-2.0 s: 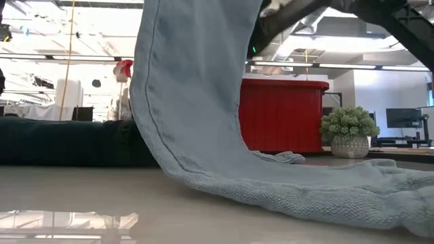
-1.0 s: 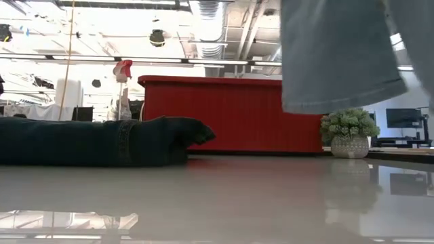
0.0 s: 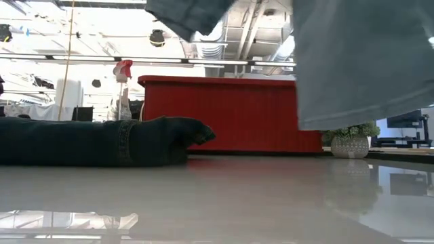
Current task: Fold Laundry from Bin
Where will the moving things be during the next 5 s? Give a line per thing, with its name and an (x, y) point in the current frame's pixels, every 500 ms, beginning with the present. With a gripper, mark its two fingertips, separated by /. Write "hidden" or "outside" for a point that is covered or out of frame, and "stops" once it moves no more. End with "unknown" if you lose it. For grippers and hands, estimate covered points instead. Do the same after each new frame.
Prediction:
light blue jeans: (339, 44) (322, 53) (305, 61) (293, 76) (292, 78) (291, 78) (289, 76) (297, 78) (296, 83) (275, 87) (246, 89)

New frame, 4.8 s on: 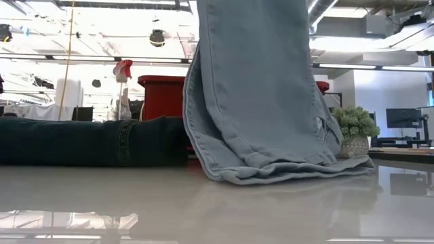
light blue jeans: (261, 91) (224, 86) (186, 81) (173, 81) (166, 85) (166, 86) (166, 87) (161, 82) (170, 77) (174, 80) (176, 85)
robot's right gripper: outside (266, 0)/(264, 6) (319, 7)/(312, 19) (269, 9)/(269, 17) outside outside outside outside outside outside outside

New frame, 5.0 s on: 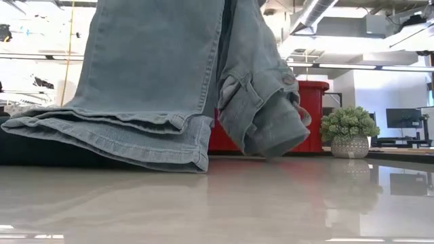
light blue jeans: (176, 85) (179, 88) (194, 99) (210, 112) (210, 112) (210, 112) (210, 112) (210, 112) (208, 101) (203, 75) (186, 81)
robot's left gripper: outside outside (145, 11)/outside (203, 53)/(209, 37) (194, 93)/(202, 83) (195, 94)/(202, 82) (196, 93)/(202, 81) (194, 94)/(201, 81) (194, 94)/(200, 82) (192, 55)/(196, 41) outside
robot's right gripper: outside outside (291, 32)/(289, 36) (319, 41)/(314, 40) (330, 40)/(324, 45) (347, 14)/(355, 40) outside/(327, 27) outside/(310, 35) (283, 11)/(285, 30) outside outside

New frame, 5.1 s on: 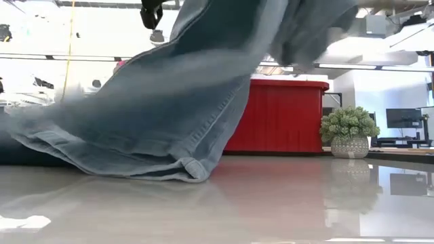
light blue jeans: (193, 85) (193, 91) (231, 81) (257, 76) (280, 66) (305, 38) (317, 23) (276, 33) (211, 54) (146, 75) (149, 68)
robot's left gripper: outside (220, 13)/outside outside outside outside outside outside outside outside outside outside

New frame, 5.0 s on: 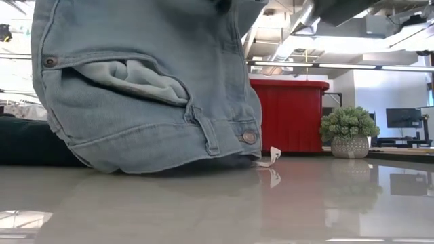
light blue jeans: (149, 68) (180, 64) (158, 59) (136, 54) (215, 91) (233, 96) (296, 111) (320, 118) (325, 119) (325, 119) (319, 115)
robot's left gripper: outside outside outside outside outside outside outside outside (249, 9)/outside outside outside

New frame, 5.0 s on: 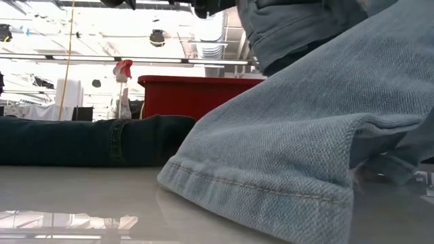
light blue jeans: (319, 115) (317, 115) (315, 114) (313, 112) (283, 105) (234, 95) (227, 93) (224, 93) stops
robot's right gripper: outside outside outside outside outside outside (246, 22)/(248, 23) (172, 60)/(178, 59) (171, 95)/(171, 95) (254, 41)/(254, 41) (187, 73)/(187, 73)

